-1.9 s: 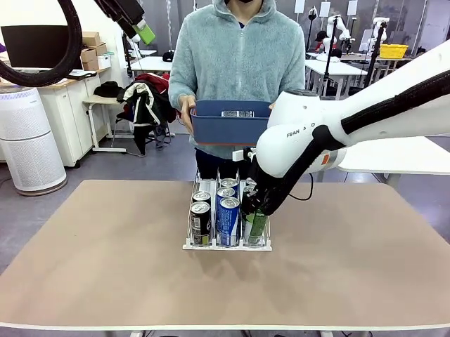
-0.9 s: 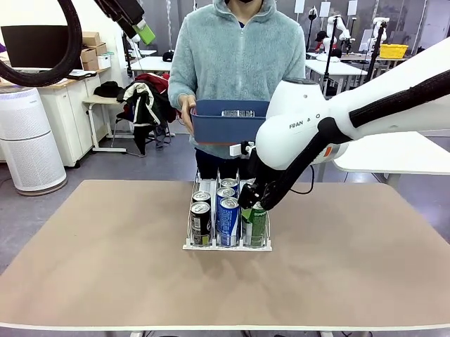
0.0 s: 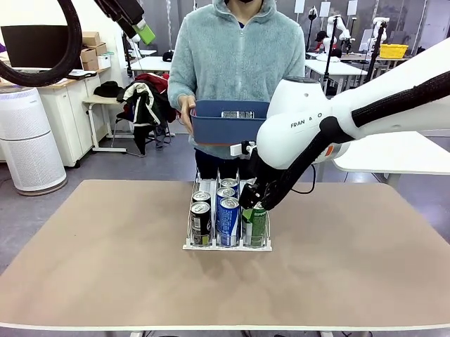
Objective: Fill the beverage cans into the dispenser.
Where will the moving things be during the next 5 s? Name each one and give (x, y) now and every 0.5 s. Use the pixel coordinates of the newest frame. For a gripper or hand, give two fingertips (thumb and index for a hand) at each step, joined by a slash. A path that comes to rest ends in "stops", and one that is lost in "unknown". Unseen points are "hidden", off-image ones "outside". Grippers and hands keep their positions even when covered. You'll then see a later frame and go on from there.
black Pepsi can: (238, 117) hidden hidden hidden hidden hidden hidden hidden hidden hidden (148, 77)
hand on the left: (193, 106)/(191, 130) (193, 106)/(191, 130) (193, 106)/(191, 130) (193, 106)/(191, 130) (194, 106)/(192, 130) (194, 106)/(192, 130) (196, 105)/(193, 126) (205, 101)/(196, 109) (217, 110)/(224, 113) (191, 91)/(186, 100) (167, 79)/(149, 93)
robot's right gripper: (271, 203)/(248, 213) (270, 197)/(249, 209) (299, 133)/(287, 141) (309, 71)/(299, 74) (319, 18)/(307, 20) (317, 17)/(305, 19) (316, 17)/(305, 19) (318, 13)/(305, 15) stops

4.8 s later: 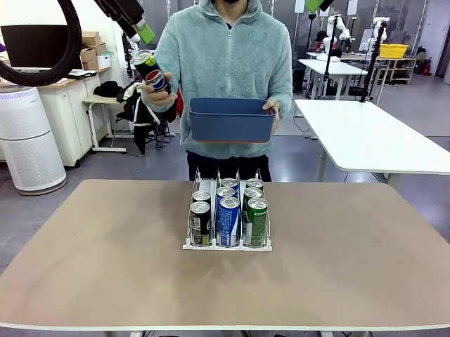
black Pepsi can: (151, 73) (147, 80) (153, 80) (157, 83) stops
hand on the left: (169, 75)/(151, 89) (166, 82)/(148, 97) (172, 81)/(154, 98) (175, 83)/(157, 99) stops
hand on the right: (264, 107)/(275, 126) (265, 107)/(276, 126) (269, 106)/(280, 126) (270, 107)/(280, 127) (270, 108)/(280, 128) (269, 109)/(280, 128) (270, 109)/(281, 128) stops
robot's left gripper: (149, 39)/(134, 34) (149, 39)/(134, 34) (149, 39)/(134, 34) (149, 39)/(134, 34) (147, 35)/(129, 29) (144, 57)/(124, 47) (146, 67)/(125, 58) (146, 68)/(125, 59) (149, 70)/(128, 62) (157, 76)/(136, 69) (159, 82)/(139, 75)

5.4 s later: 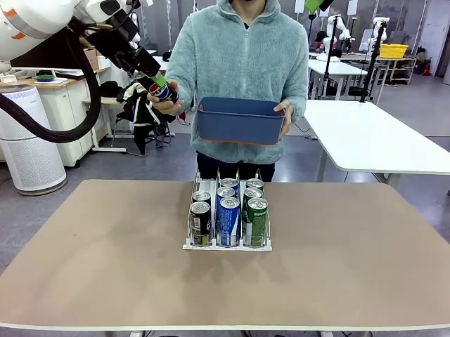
hand on the left: (175, 84)/(158, 100) (174, 85)/(157, 102) (175, 86)/(158, 103) (175, 87)/(157, 104) (174, 88)/(156, 104) (174, 88)/(157, 104) (174, 88)/(156, 105) (177, 97)/(167, 124) (182, 103)/(182, 141) (193, 94)/(197, 127) (199, 95)/(198, 126)
robot's left gripper: (162, 84)/(142, 78) (164, 85)/(144, 80) (160, 87)/(155, 85) (161, 89)/(149, 85) stops

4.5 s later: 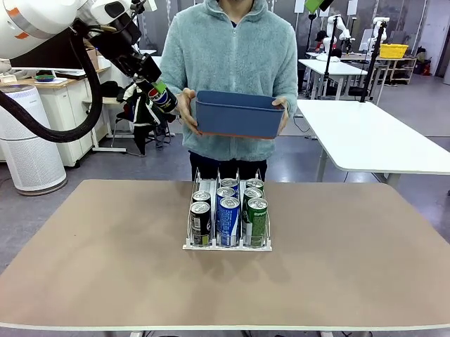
black Pepsi can: (156, 92) (156, 93) (153, 100) (162, 136) (162, 146) (166, 153) (185, 186) (197, 207) (198, 207) (195, 220) (193, 223)
robot's left gripper: (162, 89)/(149, 86) (161, 90)/(149, 86) (161, 98)/(146, 93) (172, 133)/(153, 129) (171, 145)/(153, 141) (174, 147)/(155, 144) (200, 187)/(177, 185) (211, 204)/(189, 201) (210, 205)/(188, 202) (205, 221)/(184, 216) (205, 225)/(184, 220)

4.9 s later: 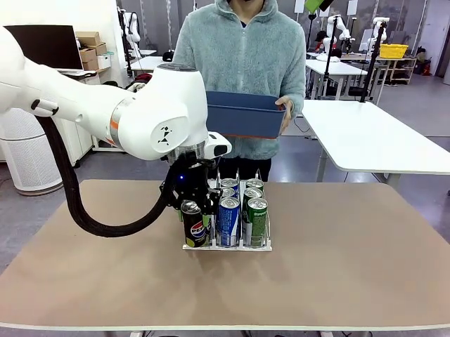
black Pepsi can: (193, 223) (190, 221) (193, 221) (196, 218) (202, 213) (203, 215) (203, 217) (202, 222) stops
black Pepsi can: (201, 223) (201, 223) (202, 221) (203, 217) (205, 209) hidden hidden (205, 213) stops
robot's left gripper: (205, 225)/(184, 220) (201, 224)/(181, 217) (208, 222)/(189, 216) (205, 220)/(186, 215) (213, 212)/(195, 208) (213, 214)/(195, 210) (212, 219)/(195, 214) (215, 218)/(191, 211) (218, 211)/(190, 204) (218, 202)/(188, 195) (218, 205)/(189, 198)

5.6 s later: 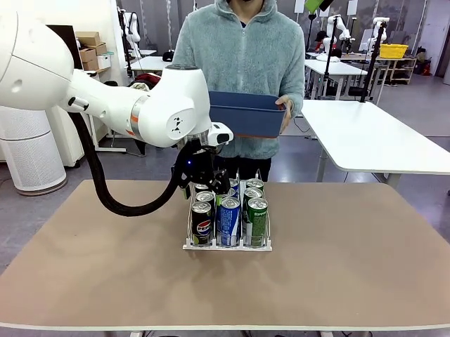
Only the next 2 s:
robot's left gripper: (219, 204)/(189, 198) (198, 175)/(172, 168) (152, 130)/(134, 122) (126, 86)/(116, 76) (126, 54)/(115, 43)

